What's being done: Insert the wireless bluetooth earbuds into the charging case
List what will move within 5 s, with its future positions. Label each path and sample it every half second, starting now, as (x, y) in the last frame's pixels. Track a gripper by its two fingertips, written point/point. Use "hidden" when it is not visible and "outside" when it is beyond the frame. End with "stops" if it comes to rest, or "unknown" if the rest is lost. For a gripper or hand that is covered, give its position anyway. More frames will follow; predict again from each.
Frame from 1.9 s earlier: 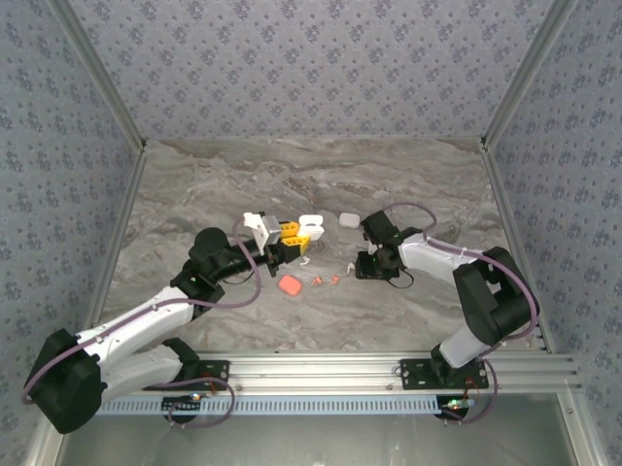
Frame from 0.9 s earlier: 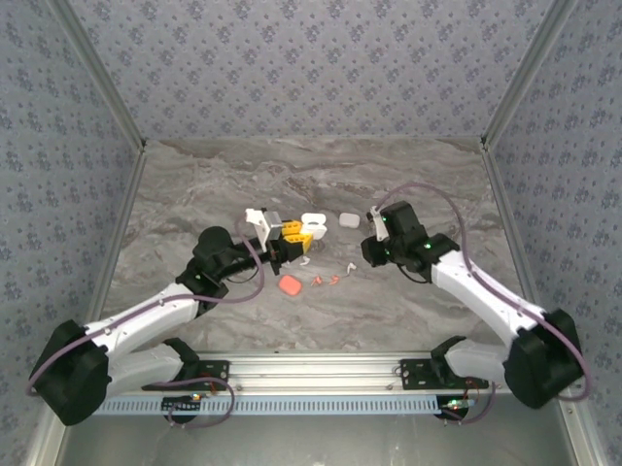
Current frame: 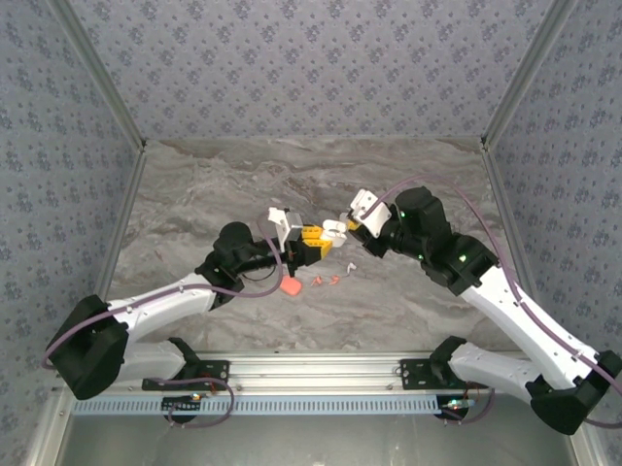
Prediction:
white charging case: (332, 235) (332, 236) (332, 235) (329, 233) (322, 233) (315, 235) (309, 237) stops
white earbud: (347, 229) (340, 235) (336, 237) (333, 236) (327, 235) (320, 237) (315, 238) stops
robot's left gripper: (328, 236)/(330, 241) (328, 236)/(330, 241) (329, 238)/(331, 243) (329, 237)/(330, 242) (313, 234)/(315, 239) (306, 239)/(309, 244) stops
robot's right gripper: (350, 223)/(355, 216) (344, 229)/(348, 222) (340, 235)/(344, 227) (338, 224)/(350, 204) (356, 230)/(371, 226) (350, 255)/(362, 252) (343, 260)/(354, 257) (344, 264)/(353, 261) stops

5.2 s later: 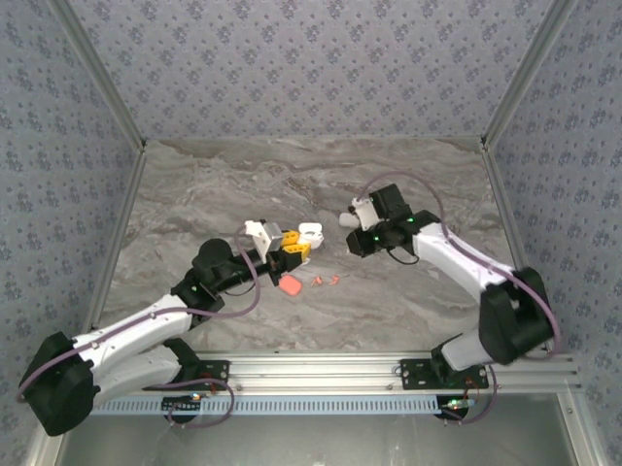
white charging case: (310, 237) (317, 239) (321, 238) (321, 238) (321, 237) (321, 237) (323, 236) (324, 235) (325, 229) (326, 223) (317, 209)
white earbud: (349, 249) (349, 225) (327, 230) (319, 235) (318, 235) (318, 236) hidden hidden hidden hidden hidden
robot's left gripper: (305, 239)/(308, 244) (313, 243)/(315, 247) (316, 241)/(319, 245) (317, 241)/(319, 246) (317, 240)/(320, 245) (317, 239)/(320, 244) (320, 238)/(323, 243) (321, 239)/(324, 244) (320, 239)/(323, 244) (320, 224)/(323, 227) (314, 210)/(317, 209)
robot's right gripper: (350, 245)/(354, 243) (351, 218)/(356, 215) (327, 225)/(332, 221) (319, 230)/(323, 226) (313, 234)/(320, 227) (328, 216)/(347, 202) (316, 228)/(330, 219) (316, 234)/(327, 227) (321, 237)/(333, 228) (386, 210)/(415, 213) (407, 224)/(433, 237)

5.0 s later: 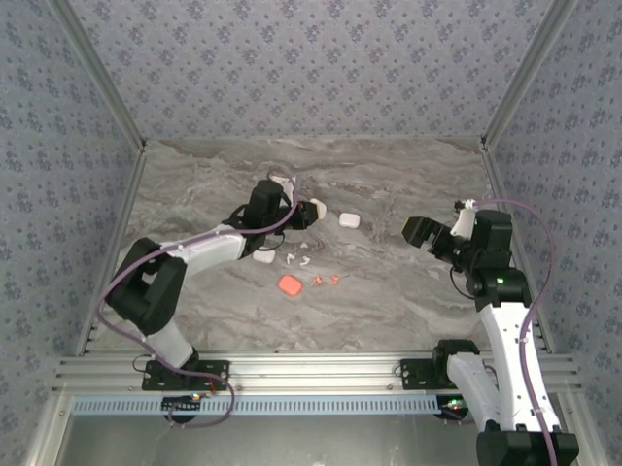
white charging case: (317, 209) (322, 217) (322, 221) (322, 221) (322, 221) hidden hidden hidden hidden hidden hidden
white charging case: (263, 254) (263, 254) (263, 254) (263, 254) (263, 254) (263, 254) (263, 254) (263, 254) (269, 255) (291, 232) (301, 222)
robot's left gripper: (313, 210)/(317, 210) (319, 216)/(323, 215) (317, 220)/(324, 217) (296, 211)/(307, 207) (238, 200)/(258, 195) (181, 226)/(209, 211) (172, 236)/(200, 219) (173, 236)/(201, 220) (179, 233)/(206, 218) (232, 229)/(248, 223) (281, 227)/(291, 229)
robot's right gripper: (407, 224)/(433, 236) (406, 228)/(432, 241) (405, 231)/(431, 244) (399, 235)/(425, 245) (345, 252)/(375, 248) (280, 253)/(303, 233) (262, 269)/(274, 242) (265, 267)/(273, 249) (273, 265)/(278, 252) (295, 233)/(302, 220) (304, 227)/(311, 214)

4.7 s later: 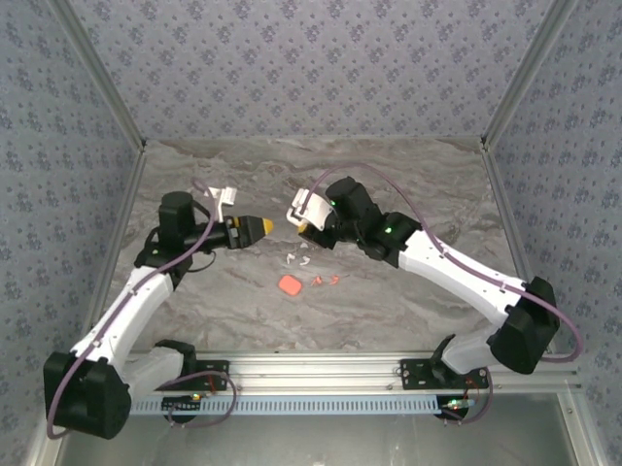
white charging case: (299, 222) (301, 222) (302, 222) (302, 220) (306, 217) (309, 216) (308, 215) (308, 216) (293, 224) (278, 231) (274, 236)
robot's left gripper: (260, 225)/(271, 224) (292, 225)/(300, 228) (298, 224)/(303, 225) (300, 224)/(303, 225) (303, 219)/(306, 221) (308, 218)/(311, 222) (307, 216)/(309, 220) (308, 219)/(310, 224) (292, 229)/(295, 234) (276, 238)/(279, 243) (273, 241)/(276, 245)
robot's right gripper: (302, 227)/(309, 213) (304, 228)/(311, 214) (304, 229)/(310, 215) (303, 233)/(311, 215) (320, 225)/(338, 202) (316, 216)/(329, 200) (318, 208)/(332, 195) (321, 201)/(336, 188) (323, 217)/(336, 212) (306, 251)/(317, 249) (300, 255)/(312, 253)

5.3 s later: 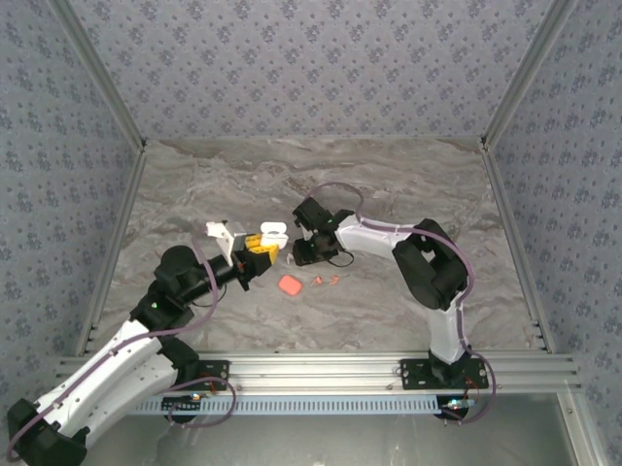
white charging case: (274, 236) (274, 237) (274, 237) (281, 244) (297, 245) (303, 244) (303, 244) (303, 243) (303, 243) (296, 242) (279, 239)
white earbud: hidden hidden hidden hidden hidden (318, 240) (310, 243) (309, 244) (308, 244) (301, 243) (284, 241)
robot's left gripper: (273, 241)/(276, 245) (273, 241)/(276, 245) (273, 242)/(276, 246) (279, 249)/(282, 252) (298, 248)/(300, 251) (302, 249)/(304, 253) (302, 248)/(304, 252) (303, 249)/(305, 253) (303, 249)/(304, 253) (300, 246)/(302, 250) (276, 237)/(279, 241)
robot's right gripper: (300, 259)/(312, 256) (302, 259)/(311, 257) (305, 259)/(311, 257) (328, 232)/(334, 228) (331, 229)/(335, 221) (321, 233)/(324, 225) (316, 238)/(319, 229) (314, 242)/(317, 233) (311, 248)/(314, 237) (315, 230)/(324, 212) (324, 230)/(339, 224)

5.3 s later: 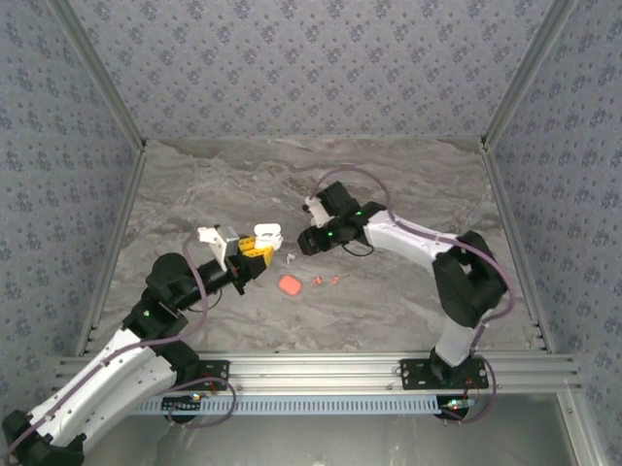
white charging case: (268, 238) (264, 241) (264, 241) (266, 241) (266, 241) (272, 239) (283, 235) (294, 231) stops
white earbud: (274, 239) (270, 242) (270, 242) (271, 242) (272, 242) (278, 240) (289, 236) (300, 233) hidden hidden hidden
white earbud: (290, 258) (290, 258) hidden hidden hidden hidden hidden (299, 224) (296, 227) (292, 230) (290, 231)
robot's left gripper: (268, 243)/(271, 247) (265, 245)/(268, 250) (265, 246)/(268, 250) (265, 246)/(269, 250) (266, 246)/(269, 250) (272, 244)/(276, 248) (291, 241)/(294, 245) (295, 236)/(298, 240) stops
robot's right gripper: (303, 245)/(317, 240) (281, 249)/(292, 242) (278, 253)/(288, 247) (285, 258)/(292, 253) (288, 258)/(291, 255) (312, 232)/(316, 229) (321, 206)/(326, 202) (303, 218)/(307, 214) (295, 224)/(299, 220) (291, 228)/(295, 223) (287, 232)/(295, 221)

